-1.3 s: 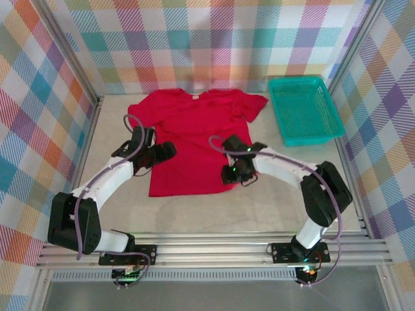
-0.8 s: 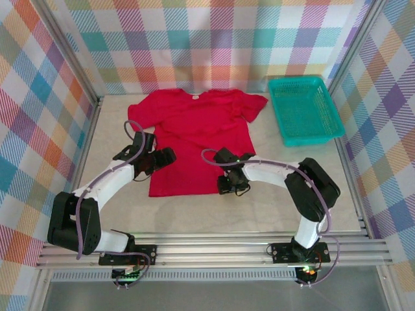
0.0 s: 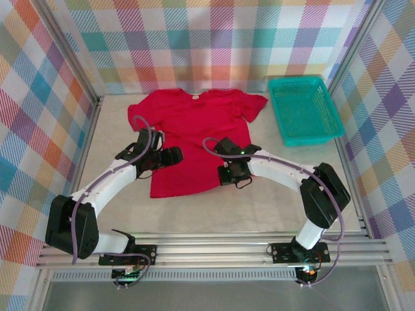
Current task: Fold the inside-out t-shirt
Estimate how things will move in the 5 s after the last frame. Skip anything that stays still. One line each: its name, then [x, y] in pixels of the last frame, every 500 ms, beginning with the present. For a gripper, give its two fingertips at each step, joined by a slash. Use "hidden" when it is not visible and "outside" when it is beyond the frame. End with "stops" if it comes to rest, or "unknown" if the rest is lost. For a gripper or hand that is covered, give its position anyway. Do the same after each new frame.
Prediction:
red t-shirt: [199, 137] [199, 136] [200, 135] [200, 133] [200, 133] [200, 133] [200, 133] [200, 133] [200, 133] [204, 135] [213, 143]
robot's left gripper: [164, 161]/[180, 156] [179, 162]/[195, 164] [200, 174]/[210, 185] [190, 167]/[200, 173] [186, 162]/[196, 164] [178, 168]/[188, 168] [171, 170]/[181, 169] [170, 169]/[180, 168] [170, 170]/[180, 169] [166, 170]/[176, 169] [171, 166]/[181, 166]
robot's right gripper: [226, 180]/[226, 180] [230, 164]/[230, 164] [225, 153]/[225, 153] [239, 163]/[253, 163] [241, 183]/[253, 184] [246, 182]/[249, 182] [251, 171]/[251, 171] [247, 171]/[256, 172] [246, 175]/[247, 175] [270, 171]/[270, 171] [261, 175]/[269, 176]

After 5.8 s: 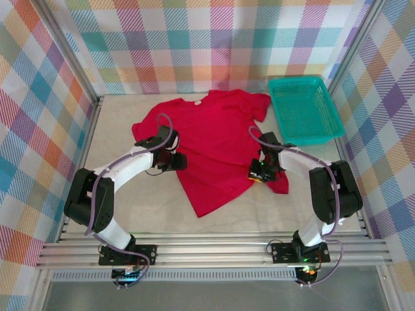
robot's left gripper: [174, 166]/[183, 165] [184, 163]/[197, 165] [218, 172]/[229, 183] [193, 170]/[206, 174] [178, 166]/[192, 167] [178, 166]/[192, 167] [178, 166]/[191, 166] [178, 167]/[191, 168] [199, 174]/[211, 182] [211, 183]/[223, 194] [212, 183]/[222, 190]
robot's right gripper: [250, 177]/[254, 179] [249, 169]/[249, 169] [245, 160]/[245, 160] [239, 175]/[247, 178] [229, 189]/[236, 192] [229, 189]/[236, 192] [230, 189]/[237, 192] [232, 189]/[232, 189] [229, 175]/[229, 175] [226, 166]/[226, 166] [226, 167]/[226, 167]

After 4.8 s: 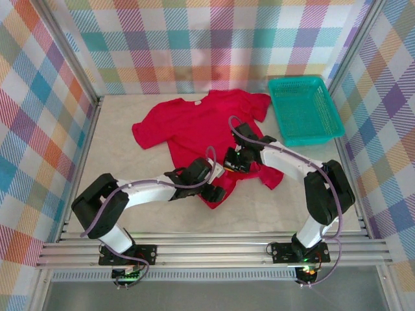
red t-shirt: [212, 139] [212, 139] [212, 137] [210, 137] [208, 134] [204, 126] [203, 122] [202, 130] [203, 139] [216, 136] [224, 142]
robot's left gripper: [210, 183]/[222, 193] [216, 185]/[216, 185] [208, 152]/[208, 153] [208, 154]/[208, 155] [208, 148]/[208, 148] [204, 134]/[204, 134] [198, 129]/[199, 129] [187, 127]/[187, 127] [167, 127]/[167, 127] [168, 148]/[168, 148] [164, 132]/[178, 126]
robot's right gripper: [226, 167]/[226, 167] [227, 166]/[227, 166] [226, 154]/[234, 157] [230, 167]/[231, 167] [208, 168]/[209, 168] [187, 119]/[203, 123] [184, 132]/[201, 136] [196, 141]/[197, 141] [221, 110]/[222, 110] [250, 101]/[250, 102] [228, 109]/[228, 109]

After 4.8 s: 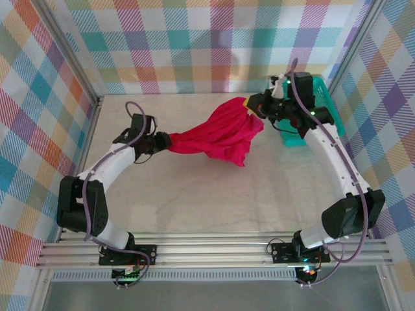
red t-shirt: [224, 134] [224, 154] [224, 159] [224, 159] [214, 152] [215, 165] [215, 165] [216, 166] [220, 165] [224, 164] [224, 165]
robot's left gripper: [163, 144]/[169, 142] [185, 134]/[198, 132] [202, 150]/[216, 148] [219, 157]/[221, 157] [158, 112]/[158, 112] [180, 147]/[180, 147] [181, 143]/[181, 143] [180, 142]/[180, 142] [164, 140]/[165, 140] [188, 154]/[188, 154] [185, 154]/[185, 154]
robot's right gripper: [245, 104]/[245, 104] [224, 142]/[226, 144] [244, 148]/[258, 154] [241, 161]/[247, 164] [263, 155]/[263, 155] [245, 155]/[257, 158] [205, 164]/[219, 166] [209, 167]/[210, 167] [264, 137]/[264, 138] [248, 151]/[258, 153] [215, 159]/[227, 159]

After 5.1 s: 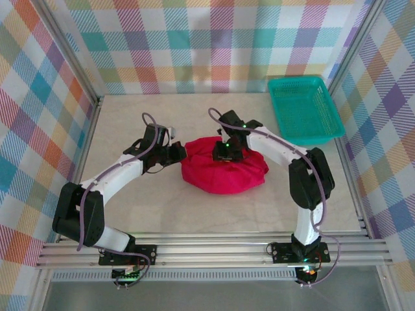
robot's left gripper: [185, 154]/[186, 154] [184, 157]/[184, 157] [175, 151]/[186, 148] [197, 157]/[209, 157] [209, 163]/[215, 164] [204, 152]/[204, 152] [192, 147]/[193, 147] [181, 159]/[181, 159] [189, 152]/[190, 152] stops
robot's right gripper: [216, 159]/[223, 159] [220, 133]/[220, 133] [220, 153]/[220, 153] [217, 153]/[217, 153] [217, 150]/[217, 150] [224, 162]/[238, 164] [234, 156]/[234, 156] [252, 179]/[255, 180] [221, 161]/[234, 161] [216, 153]/[216, 153] [236, 136]/[236, 136]

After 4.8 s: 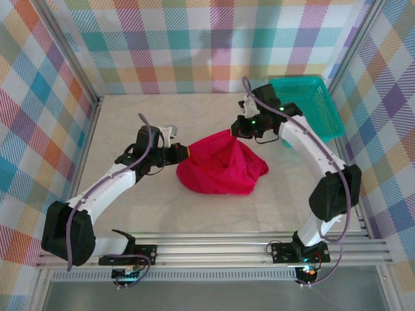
robot's left gripper: [188, 152]/[188, 152] [189, 155]/[189, 155] [185, 149]/[194, 149] [194, 157]/[202, 157] [205, 160]/[211, 159] [204, 135]/[204, 135] [213, 146]/[220, 146] [217, 162]/[224, 162] [221, 160]/[221, 160] [207, 124]/[207, 124] [203, 140]/[210, 139]
robot's right gripper: [233, 134]/[233, 134] [232, 144]/[233, 144] [228, 149]/[235, 150] [219, 167]/[229, 168] [225, 167]/[225, 167] [241, 162]/[241, 162] [239, 160]/[239, 160] [236, 158]/[237, 159] [237, 159]/[237, 159] [241, 153]/[242, 153] [236, 153]/[243, 155]

